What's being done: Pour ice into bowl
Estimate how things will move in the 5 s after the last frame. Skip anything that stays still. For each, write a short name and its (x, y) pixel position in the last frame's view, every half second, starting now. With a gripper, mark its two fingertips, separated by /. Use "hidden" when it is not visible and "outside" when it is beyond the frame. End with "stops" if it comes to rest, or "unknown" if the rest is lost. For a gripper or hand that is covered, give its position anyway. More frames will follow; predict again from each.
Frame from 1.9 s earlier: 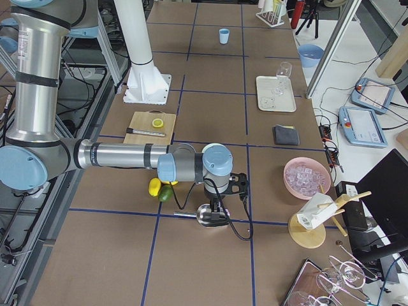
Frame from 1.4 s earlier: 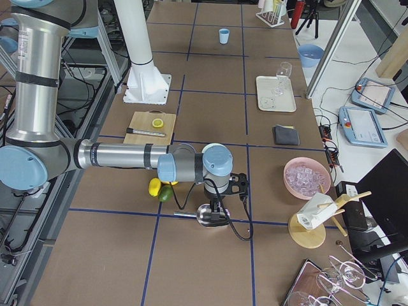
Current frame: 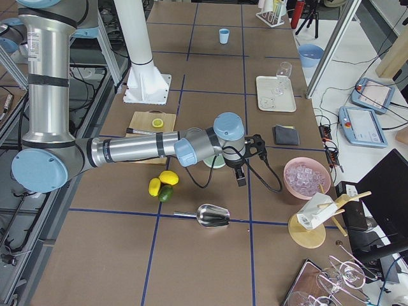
pale green bowl: (214, 159) (214, 159) (214, 159) (214, 158) (216, 149) (221, 116) (225, 85) (224, 68) (222, 65) stops
robot's right gripper: (235, 163)/(241, 183) (229, 150)/(238, 167) (222, 155)/(231, 170) (221, 158)/(227, 168) (223, 156)/(224, 157) (229, 122)/(229, 123) (230, 89)/(230, 90) (225, 73)/(225, 74) (223, 73)/(223, 73) (224, 69)/(225, 75) (241, 64)/(243, 75)

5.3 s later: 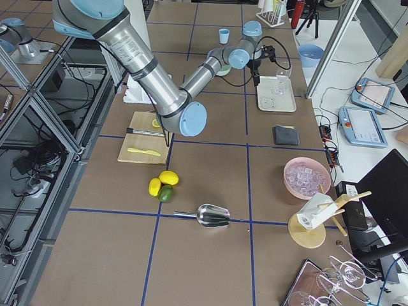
robot's left gripper: outside outside outside outside (240, 18)/(237, 23) (227, 22)/(226, 29) (223, 21)/(224, 28) (224, 30)/(225, 37) (224, 29)/(225, 36) (224, 23)/(223, 30) (222, 25)/(222, 32)
robot's right gripper: (253, 75)/(257, 87) (266, 109)/(276, 123) (259, 157)/(271, 175) (242, 179)/(252, 200) (239, 182)/(248, 204) stops

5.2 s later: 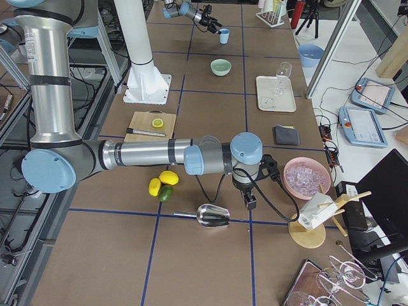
light blue cup: (224, 36) (224, 36) (224, 36) (224, 36) (224, 36) (225, 36) (226, 36) (227, 33) (229, 35) (230, 38) (230, 41)
robot's left gripper: (222, 26)/(221, 33) (221, 29)/(221, 36) (222, 33)/(221, 40) (224, 32)/(223, 39) (225, 32)/(225, 39) (227, 34)/(227, 41) (228, 36)/(228, 42) (230, 34)/(229, 39) (232, 31)/(229, 38) (236, 36)/(232, 44) (237, 39)/(233, 48)
robot's right gripper: (239, 183)/(248, 205) (239, 183)/(248, 205) (239, 183)/(248, 205) (239, 183)/(248, 205) (239, 183)/(248, 204) (239, 182)/(248, 204) (239, 182)/(248, 204) (239, 182)/(248, 204) (238, 185)/(246, 207) (224, 197)/(229, 220) (217, 202)/(221, 226)

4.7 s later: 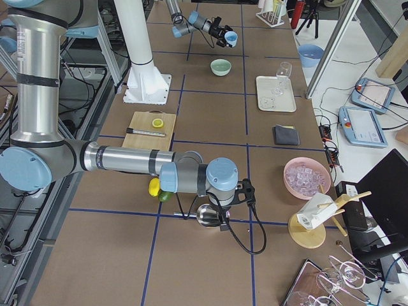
light blue cup: (231, 39) (230, 43) (229, 48) (229, 49) (229, 49) (228, 47) (227, 47) (226, 47) (225, 46) (223, 46) (223, 43)
robot's left gripper: (237, 38)/(232, 46) (238, 39)/(234, 48) (236, 44)/(231, 53) (235, 46)/(231, 54) (236, 45)/(232, 52) (236, 43)/(233, 48) (234, 44)/(231, 49) (233, 44)/(230, 49) (231, 40)/(229, 48) (230, 43)/(225, 53) (229, 45)/(224, 52)

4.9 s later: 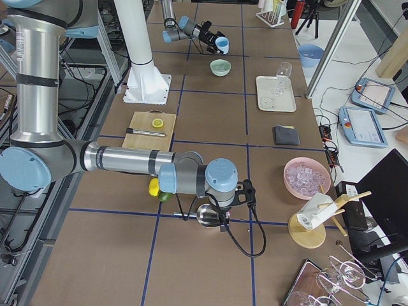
light blue cup: (222, 45) (225, 38) (228, 33) stops
robot's left gripper: (229, 45)/(224, 53) (230, 41)/(227, 47) (231, 32)/(230, 37) (230, 33)/(230, 37) (229, 33)/(230, 38) (229, 34)/(229, 39) (227, 32)/(228, 38) (227, 26)/(225, 33) (233, 17)/(230, 24) outside/(237, 8) outside
robot's right gripper: (219, 201)/(223, 225) (220, 201)/(224, 224) (220, 201)/(224, 224) (220, 200)/(224, 224) (221, 200)/(225, 224) (221, 200)/(226, 223) (222, 200)/(226, 223) (222, 200)/(226, 223) (222, 199)/(227, 223) (225, 195)/(229, 219) (231, 179)/(235, 202)

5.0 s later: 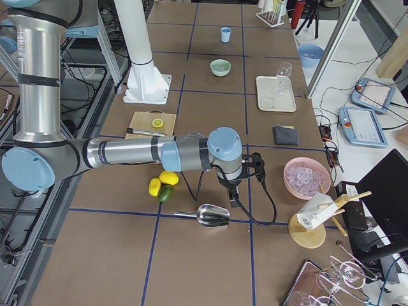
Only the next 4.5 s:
robot's right gripper: (231, 179)/(235, 202) (235, 165)/(241, 187) (237, 152)/(245, 171) (243, 145)/(253, 164) (244, 146)/(254, 164) (244, 147)/(254, 164) (243, 148)/(254, 165) (245, 148)/(256, 164) (245, 133)/(256, 148) (242, 98)/(250, 112)

